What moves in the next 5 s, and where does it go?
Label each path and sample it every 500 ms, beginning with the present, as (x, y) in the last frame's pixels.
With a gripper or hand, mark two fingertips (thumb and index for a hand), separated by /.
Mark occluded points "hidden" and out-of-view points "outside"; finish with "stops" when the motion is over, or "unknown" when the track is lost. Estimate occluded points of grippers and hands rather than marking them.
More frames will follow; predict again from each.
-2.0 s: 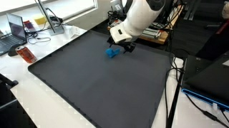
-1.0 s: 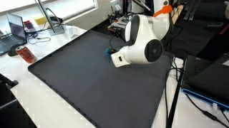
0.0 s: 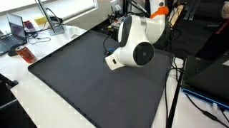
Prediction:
gripper: (108, 54)/(120, 58) (107, 52)/(120, 54) (106, 48)/(119, 49) (105, 42)/(118, 42) (105, 41)/(118, 38) (104, 42)/(116, 38) (104, 42)/(115, 39) (103, 42)/(114, 38) (104, 42)/(115, 38) (104, 43)/(115, 40) (103, 43)/(114, 42)

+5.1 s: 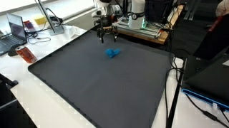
gripper: (104, 43)/(115, 42) (106, 43)/(116, 43) (111, 42)/(120, 43) (117, 43)/(125, 45) (119, 42)/(126, 45) (122, 45)/(127, 48) (122, 45)/(127, 48) (119, 40)/(120, 45) (121, 39)/(123, 44) (124, 39)/(128, 45) (125, 37)/(129, 44)

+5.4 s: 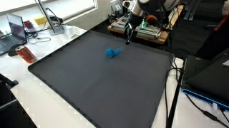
blue toy: (112, 53) (112, 53) (112, 53) (112, 53) (112, 53) (112, 53) (112, 53) (112, 53) (114, 51) (117, 39) (116, 26)
gripper: (124, 36)/(127, 44) (119, 35)/(123, 43) (113, 35)/(119, 44) (105, 40)/(112, 47) (104, 42)/(112, 49) (107, 46)/(114, 53) (106, 50)/(112, 55) (107, 52)/(110, 55) (110, 50)/(111, 51) (114, 39)/(114, 40) (113, 25)/(114, 25)

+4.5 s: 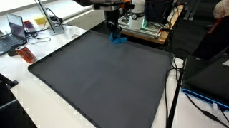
blue toy: (117, 38) (116, 25) (110, 16) (109, 37) (95, 54) (96, 51) stops
gripper: (114, 38)/(114, 39) (113, 24)/(113, 25) (106, 14)/(106, 14) (101, 8)/(104, 8) (100, 2)/(105, 3) (106, 6)/(106, 8) (108, 7)/(101, 8) (107, 7)/(99, 8) (106, 11)/(96, 13) (102, 19)/(90, 21) (101, 28)/(91, 31)

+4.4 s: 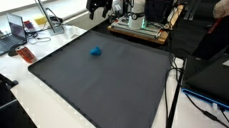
human hand: outside outside outside outside outside outside outside outside outside (220, 3)/(215, 5) (206, 1)/(201, 6)
gripper: (103, 17)/(91, 19) (101, 27)/(90, 29) (104, 34)/(94, 38) (104, 40)/(95, 45) (104, 42)/(95, 48) (104, 42)/(96, 48) (101, 38)/(93, 45) (104, 38)/(95, 45) (104, 36)/(95, 43) (101, 34)/(91, 40) (98, 32)/(87, 37)

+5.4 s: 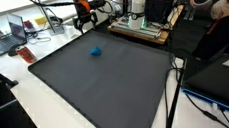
human hand: (197, 2)/(192, 6) (192, 3)/(187, 8) (186, 5)/(183, 10) (180, 7)/(178, 13) (176, 9)/(175, 16) (175, 11)/(175, 19) (173, 13)/(173, 20) (172, 13)/(172, 20) (174, 9)/(173, 16) outside outside
gripper: (94, 30)/(83, 34) (93, 29)/(82, 34) (93, 31)/(82, 35) (93, 33)/(82, 38) (93, 35)/(83, 40) (93, 37)/(84, 42) (94, 40)/(85, 45) (94, 42)/(85, 47) (94, 42)/(84, 47) (90, 41)/(81, 46) (93, 41)/(84, 46)

